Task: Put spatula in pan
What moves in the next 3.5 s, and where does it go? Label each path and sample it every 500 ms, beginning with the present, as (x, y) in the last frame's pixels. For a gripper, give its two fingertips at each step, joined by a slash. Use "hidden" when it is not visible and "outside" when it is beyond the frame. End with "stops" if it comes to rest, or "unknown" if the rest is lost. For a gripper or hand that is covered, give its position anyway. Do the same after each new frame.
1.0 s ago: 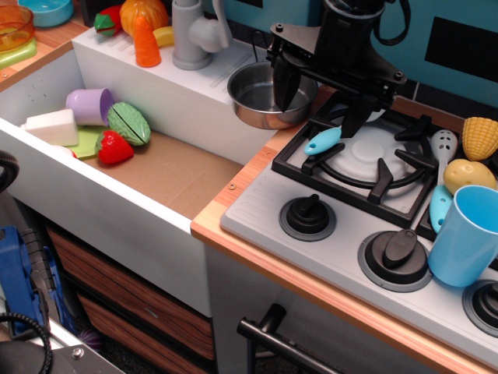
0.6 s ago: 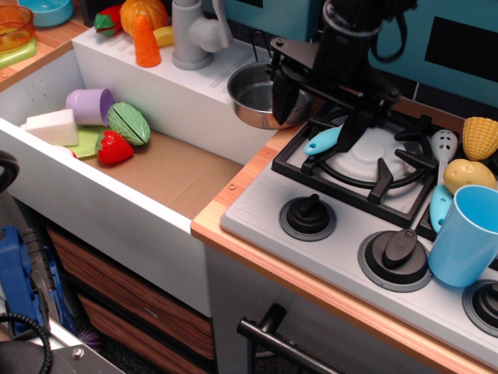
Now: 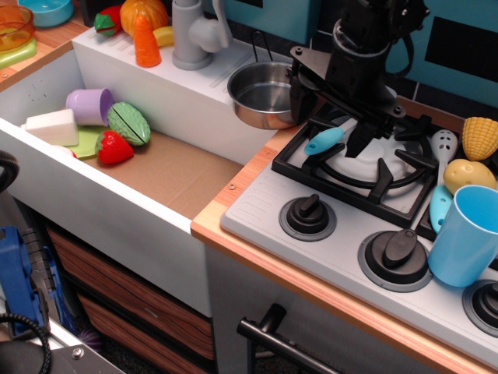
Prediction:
gray spatula with blue handle: (351, 122) (351, 122) (351, 120) (340, 104) (308, 83) (264, 72) (268, 64) (265, 62)
black robot gripper: (298, 123)/(351, 157) (299, 127)/(345, 154) (321, 140)/(348, 153) (312, 122)/(337, 136) (279, 101)/(303, 114) (235, 91)/(258, 101) (241, 82)/(261, 92) (237, 76)/(256, 86)

